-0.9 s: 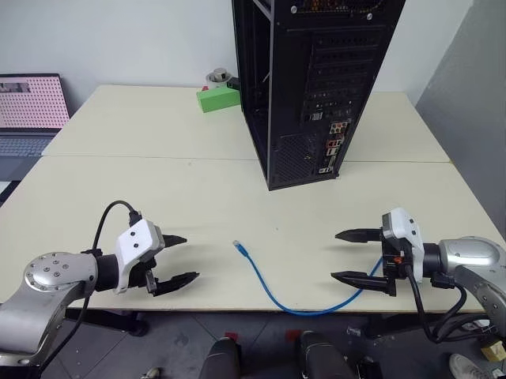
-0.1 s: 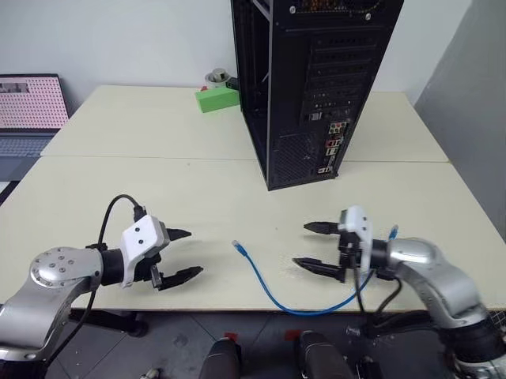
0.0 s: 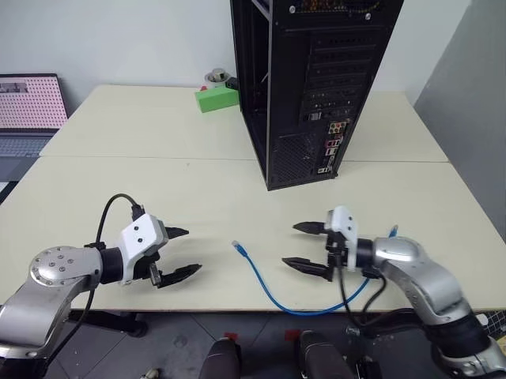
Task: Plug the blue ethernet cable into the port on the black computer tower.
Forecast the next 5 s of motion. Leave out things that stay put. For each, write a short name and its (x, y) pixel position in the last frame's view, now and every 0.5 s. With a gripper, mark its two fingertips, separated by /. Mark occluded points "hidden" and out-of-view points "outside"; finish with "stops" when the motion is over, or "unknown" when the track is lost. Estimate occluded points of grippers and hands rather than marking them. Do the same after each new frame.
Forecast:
blue ethernet cable: (319, 280) (318, 278) (318, 277) (327, 266) (336, 257) (338, 256) (338, 255) (347, 260) (352, 261) (353, 255) (353, 255)
left gripper: (189, 232)/(202, 265) (191, 233)/(203, 267) (193, 235)/(205, 268) (214, 231)/(223, 265) (240, 227)/(247, 260) (243, 235)/(245, 250) (247, 238)/(247, 244) (257, 237)/(257, 243) (268, 231)/(265, 239) (266, 223)/(263, 231) (266, 223)/(263, 231)
right gripper: (293, 227)/(281, 259) (270, 237)/(262, 261) (247, 247)/(243, 263) (252, 245)/(251, 251) (258, 239)/(258, 243) (259, 238)/(259, 242) (262, 237)/(262, 241) (283, 227)/(279, 253) (283, 227)/(274, 247) (275, 227)/(268, 240) (272, 228)/(271, 232)

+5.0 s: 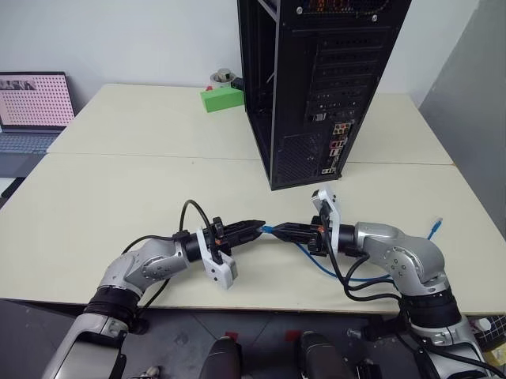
blue ethernet cable: (353, 255) (355, 254) (381, 232) (388, 224) (389, 220) (388, 219) (392, 220) (391, 220) (390, 219) (388, 218) (386, 217)
left gripper: (266, 223)/(263, 231) (263, 217)/(263, 238) (268, 187)/(285, 211) (276, 174)/(299, 198) (284, 167)/(310, 188) stops
right gripper: (272, 228)/(271, 232) (277, 226)/(277, 230) (324, 173)/(322, 176) (336, 156)/(334, 160) (341, 150)/(338, 153) (339, 148)/(336, 151) (345, 150)/(342, 153) (343, 148)/(340, 151) (341, 148)/(338, 151) (339, 147)/(335, 150) (336, 146)/(333, 149)

